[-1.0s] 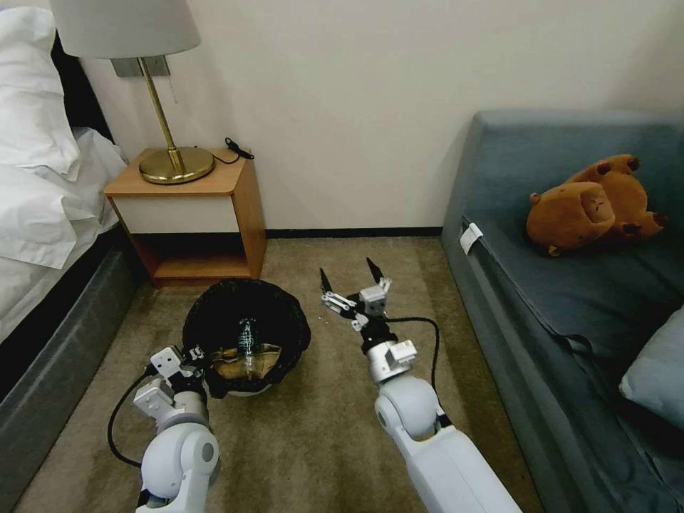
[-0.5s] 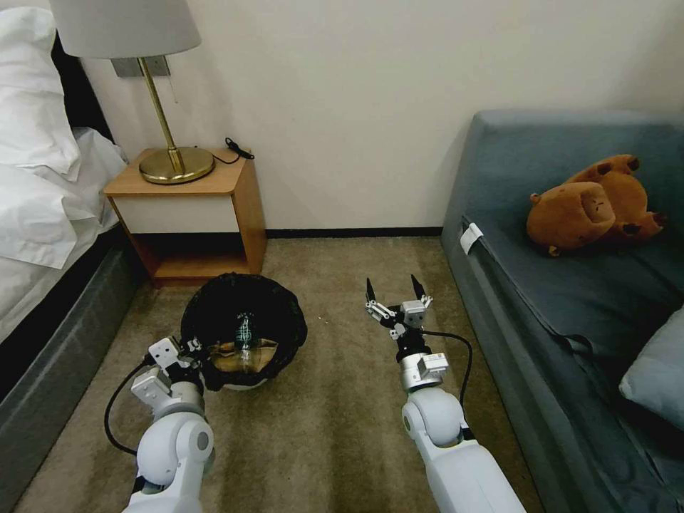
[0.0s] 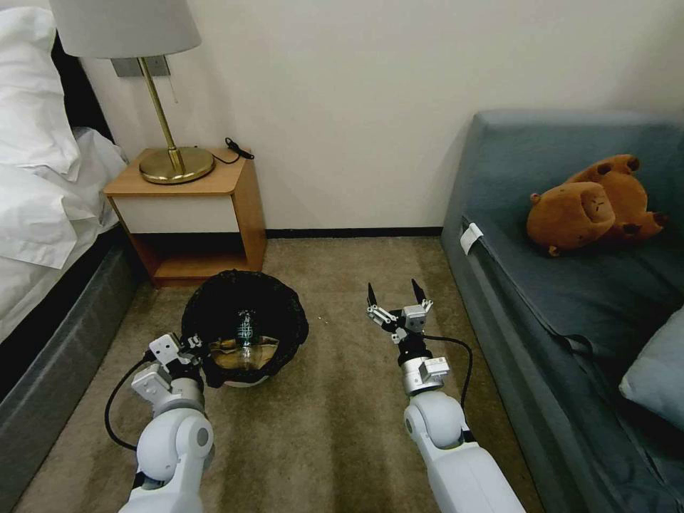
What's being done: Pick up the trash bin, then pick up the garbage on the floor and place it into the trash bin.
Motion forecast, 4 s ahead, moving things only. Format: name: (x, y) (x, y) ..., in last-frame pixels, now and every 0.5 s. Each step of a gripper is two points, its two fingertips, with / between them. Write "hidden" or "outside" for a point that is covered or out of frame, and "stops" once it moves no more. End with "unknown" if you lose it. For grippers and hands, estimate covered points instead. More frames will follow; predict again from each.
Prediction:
white trash bin with black liner: (245, 328) (236, 312) (227, 297) (222, 290) (223, 297) (223, 303) (227, 305) stops
clear plastic bottle: (246, 338) (236, 322) (226, 306) (219, 299) (215, 306) (211, 313) hidden hidden hidden
brown paper trash: (244, 353) (238, 333) (233, 313) (229, 304) (227, 309) (225, 315) hidden hidden hidden
robot's left gripper: (191, 332)/(192, 331) (177, 318)/(179, 317) (181, 305)/(182, 304) (175, 308)/(176, 306) (175, 317)/(176, 315) (170, 325)/(179, 310) (157, 318)/(178, 289) (160, 292)/(190, 265) (186, 278)/(231, 273)
robot's right gripper: (412, 282)/(370, 286) (414, 289)/(372, 295) (418, 303)/(376, 310) (419, 307)/(377, 315) (416, 311)/(374, 320) (413, 310)/(372, 320) (413, 306)/(371, 316) (414, 306)/(372, 315) (423, 299)/(380, 305)

